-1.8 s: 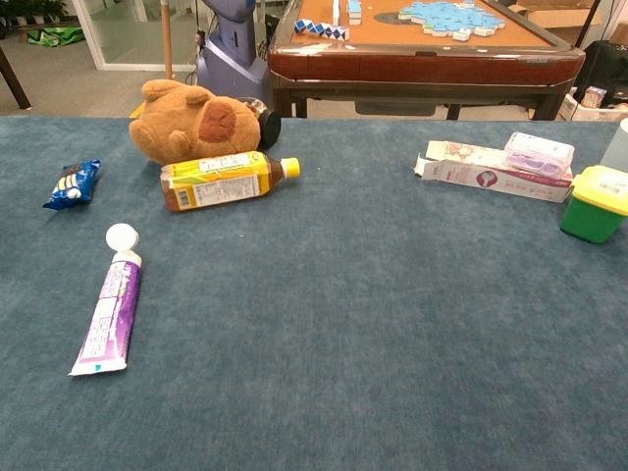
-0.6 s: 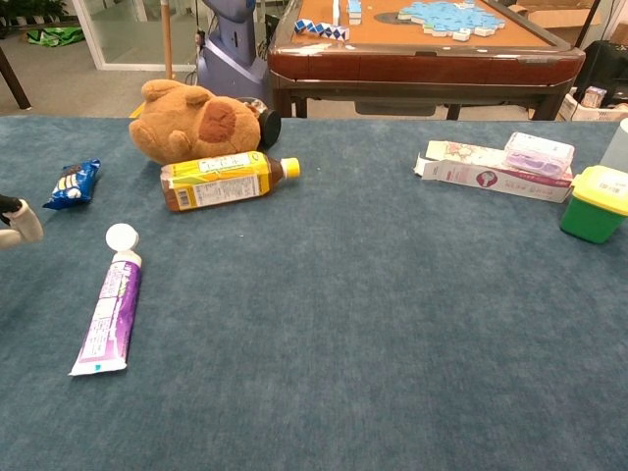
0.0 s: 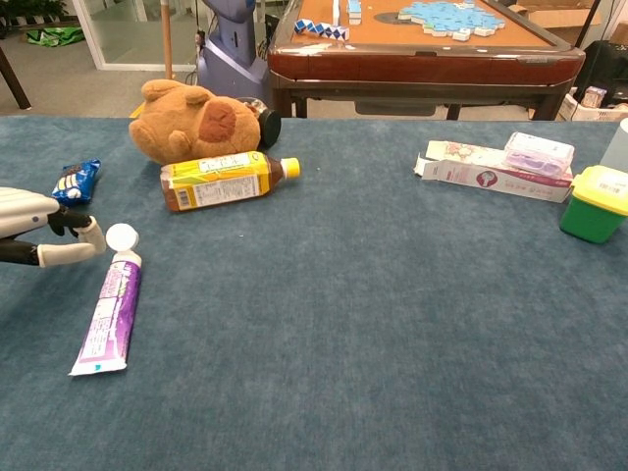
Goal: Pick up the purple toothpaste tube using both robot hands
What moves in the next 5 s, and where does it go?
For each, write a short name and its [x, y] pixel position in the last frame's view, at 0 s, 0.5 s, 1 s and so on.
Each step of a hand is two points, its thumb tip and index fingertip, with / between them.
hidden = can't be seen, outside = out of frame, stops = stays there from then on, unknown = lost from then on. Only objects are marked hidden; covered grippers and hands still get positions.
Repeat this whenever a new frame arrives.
purple toothpaste tube: [111, 307] [128, 309] [137, 311] [137, 311] [137, 310] [137, 310] [137, 310] [120, 283] [109, 273] stops
left robot hand: [95, 250]/[100, 252] [147, 248]/[157, 248] [161, 275]/[201, 226] [157, 303]/[223, 198] [154, 322]/[224, 209] [166, 328]/[235, 223] [160, 325]/[233, 236] [127, 296]/[199, 215] [100, 285]/[172, 206] [79, 288]/[135, 223] [81, 295]/[117, 245]

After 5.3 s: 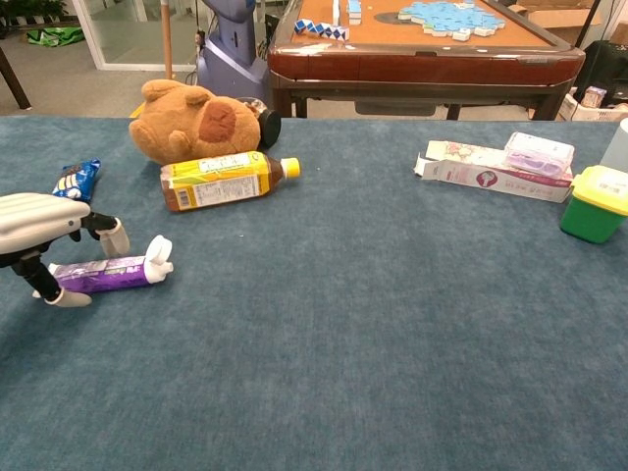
purple toothpaste tube: [107, 273] [105, 279] [105, 279] [104, 273] [118, 244] [157, 211] [192, 201] [209, 204] [210, 204] [203, 201] [196, 188]
left robot hand: [91, 300]/[114, 257] [97, 307]/[114, 264] [96, 294]/[106, 266] [100, 285]/[104, 260] [115, 256]/[113, 231] [152, 224]/[151, 197] [188, 214]/[187, 188] [205, 216]/[204, 189] [205, 214]/[203, 189] [197, 208]/[194, 184] [190, 196]/[188, 172]
right robot hand: outside outside outside outside outside outside [426, 189]/[355, 98] [345, 208]/[279, 127] [335, 224]/[274, 152] [346, 236]/[290, 170] [338, 239]/[288, 171]

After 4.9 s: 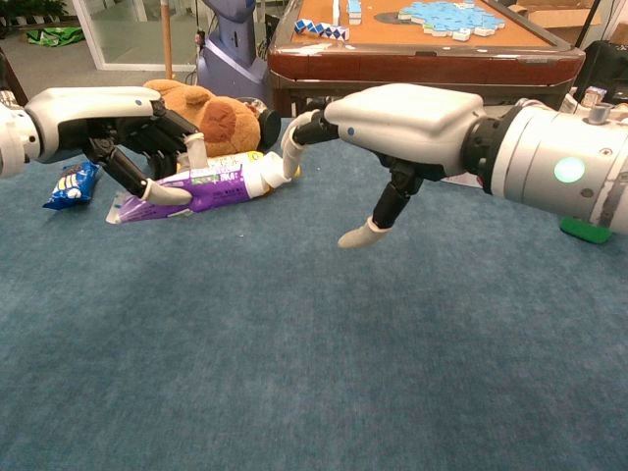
purple toothpaste tube: [197, 190] [192, 179] [208, 167] [226, 151] [236, 141] [240, 134] [239, 125] [236, 116] [231, 109] stops
left robot hand: [191, 198]/[189, 174] [185, 187]/[182, 163] [197, 178]/[193, 151] [214, 161]/[209, 135] [224, 150]/[218, 125] [231, 144]/[224, 118] [233, 135]/[225, 110] [232, 122]/[223, 99] [231, 111]/[220, 89] stops
right robot hand: [339, 243]/[289, 177] [332, 223]/[286, 149] [297, 113]/[273, 0] [235, 92]/[228, 0] [212, 89]/[226, 6] [192, 75]/[221, 4] [189, 48]/[221, 0] [197, 14]/[230, 0] [215, 0]/[236, 0] [214, 0]/[232, 0] [203, 0]/[223, 0]

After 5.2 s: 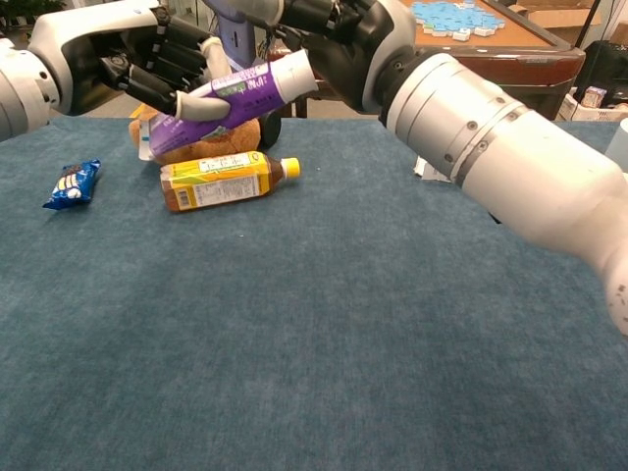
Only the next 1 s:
purple toothpaste tube: [228, 105] [212, 128] [191, 211]
left robot hand: [230, 109]/[217, 86] [211, 134]/[200, 111] [192, 215]/[185, 193]

